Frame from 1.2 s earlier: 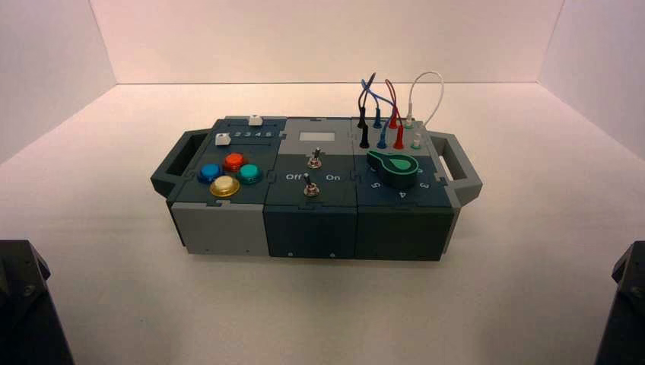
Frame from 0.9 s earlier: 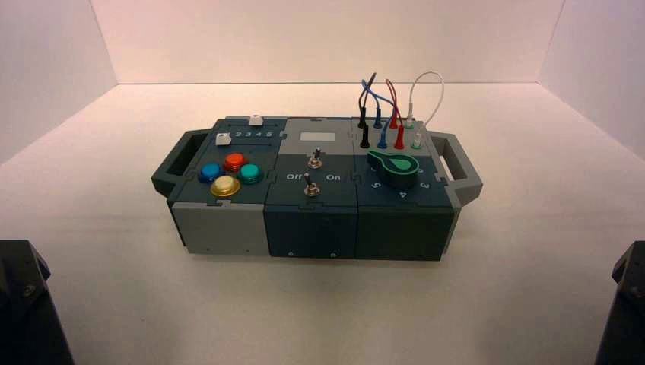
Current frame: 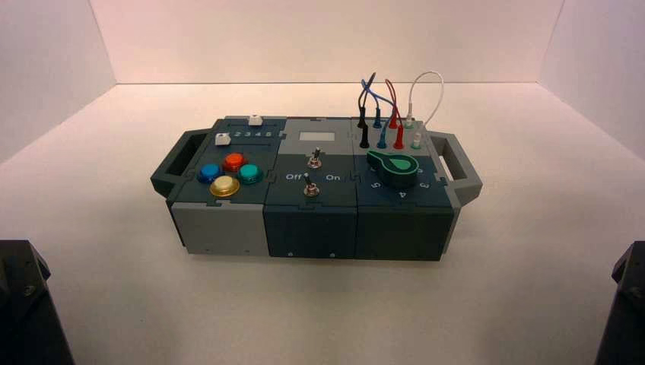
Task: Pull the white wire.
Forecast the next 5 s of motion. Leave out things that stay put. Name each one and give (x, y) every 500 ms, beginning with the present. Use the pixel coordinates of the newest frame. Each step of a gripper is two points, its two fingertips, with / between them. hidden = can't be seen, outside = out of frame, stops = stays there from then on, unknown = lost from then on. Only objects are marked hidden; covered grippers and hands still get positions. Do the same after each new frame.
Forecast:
robot's left gripper: outside outside (238, 9)/(238, 9) (309, 66)/(310, 66) (327, 72)/(327, 72) (329, 81)/(329, 81) stops
robot's right gripper: outside (551, 11)/(551, 11) (540, 38)/(540, 38) (483, 53)/(526, 72) (472, 79)/(517, 100) (441, 94)/(496, 115) (415, 111)/(469, 128) (405, 112)/(457, 128) (401, 119)/(452, 133) (398, 120)/(446, 132) (406, 133)/(435, 140)

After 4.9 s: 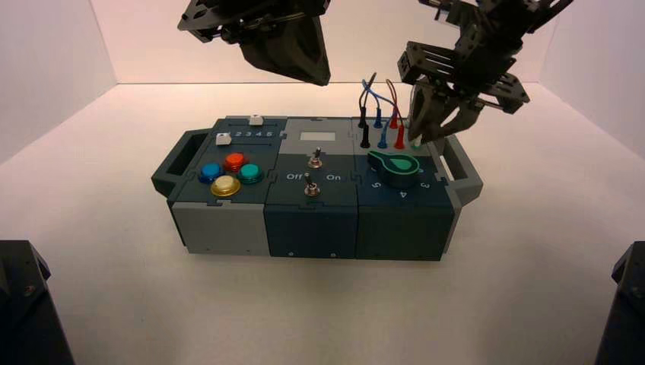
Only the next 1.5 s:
robot's right gripper: (403, 132)/(441, 141) (413, 134)/(427, 137) (417, 130)/(428, 133) (418, 108)/(427, 110)

